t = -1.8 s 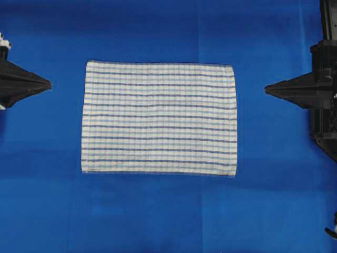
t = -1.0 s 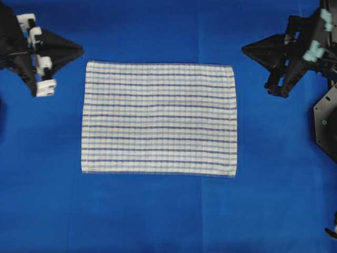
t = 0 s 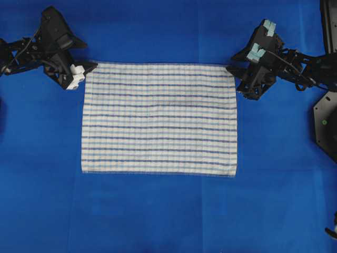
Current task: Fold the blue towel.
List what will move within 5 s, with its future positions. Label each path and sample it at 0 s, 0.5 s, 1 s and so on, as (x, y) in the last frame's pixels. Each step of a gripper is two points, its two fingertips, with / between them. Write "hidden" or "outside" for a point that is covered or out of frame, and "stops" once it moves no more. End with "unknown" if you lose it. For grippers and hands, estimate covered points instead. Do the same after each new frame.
blue-striped white towel: (159, 119) (159, 117) (159, 116) (159, 115) (159, 119) (159, 131) (159, 139) (159, 141) stops
robot's left gripper: (85, 44)/(98, 67) (92, 56)/(95, 61) (91, 65)/(93, 68) (89, 59)/(90, 63) (89, 66)/(90, 69) (83, 97)/(84, 101) (82, 128)/(82, 131) (92, 147)/(91, 151) (91, 152)/(90, 157) (88, 134)/(83, 165) (88, 92)/(90, 123)
robot's right gripper: (225, 75)/(238, 55) (228, 72)/(232, 64) (227, 67)/(232, 60) (229, 62)/(234, 54) (232, 73)/(236, 65) (238, 104)/(241, 95) (239, 138)/(240, 129) (236, 156)/(237, 147) (235, 161)/(236, 152) (234, 171)/(234, 140) (232, 129)/(238, 100)

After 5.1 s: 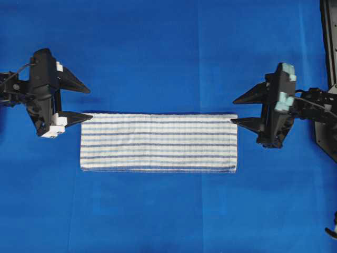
blue-striped white towel: (158, 143) (158, 143) (158, 143) (158, 143) (158, 131) (161, 116) (166, 102) (174, 94) (183, 91) (184, 95) (179, 101)
robot's left gripper: (88, 90)/(90, 120) (90, 95)/(94, 122) (90, 106)/(92, 118) (91, 114)/(91, 117) (87, 107)/(88, 111) (85, 108)/(86, 112) (128, 124)/(128, 128) (175, 142)/(175, 146) (208, 153)/(208, 157) (198, 152)/(197, 157) (180, 163)/(179, 167)
robot's right gripper: (231, 126)/(239, 98) (228, 124)/(239, 98) (230, 127)/(237, 107) (230, 122)/(233, 114) (235, 119)/(236, 110) (237, 113)/(238, 104) (212, 68)/(216, 59) (194, 35)/(199, 26) (187, 22)/(191, 13) (186, 27)/(190, 20) (167, 29)/(171, 21)

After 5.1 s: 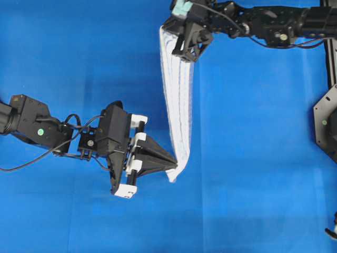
blue-striped white towel: (178, 101) (168, 106) (164, 108) (162, 109) (160, 109) (160, 109) (160, 109) (159, 107) (158, 107) (159, 100) (159, 96)
robot's left gripper: (176, 164)/(176, 168) (158, 159)/(158, 163) (151, 144)/(152, 176) (124, 134)/(122, 169) (121, 57)/(128, 91) (132, 21)/(144, 52) (136, 15)/(149, 42) (143, 27)/(150, 41) (146, 36)/(147, 39) (145, 29)/(147, 32) (143, 22)/(144, 25)
robot's right gripper: (162, 30)/(166, 22) (152, 36)/(156, 28) (146, 49)/(158, 23) (159, 40)/(171, 10) (184, 48)/(197, 18) (185, 50)/(199, 23) (184, 52)/(198, 27) (183, 53)/(194, 33) (185, 48)/(189, 41) (184, 33)/(188, 25) (184, 30)/(188, 22)

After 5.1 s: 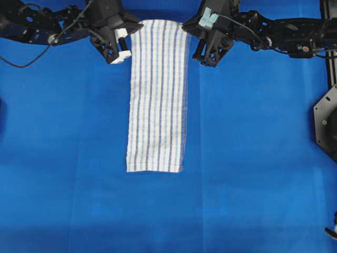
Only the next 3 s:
blue-striped white towel: (158, 95) (156, 105) (156, 124) (156, 127) (156, 131) (156, 135) (156, 136)
robot's left gripper: (141, 22)/(142, 26) (138, 43)/(139, 46) (137, 99)/(137, 103) (135, 144)/(134, 148) (135, 155)/(134, 159) (136, 143)/(130, 175) (107, 131)/(99, 166)
robot's right gripper: (184, 31)/(188, 23) (183, 58)/(186, 50) (180, 114)/(182, 104) (181, 148)/(182, 138) (180, 159)/(181, 149) (178, 170)/(182, 139) (203, 163)/(203, 127)

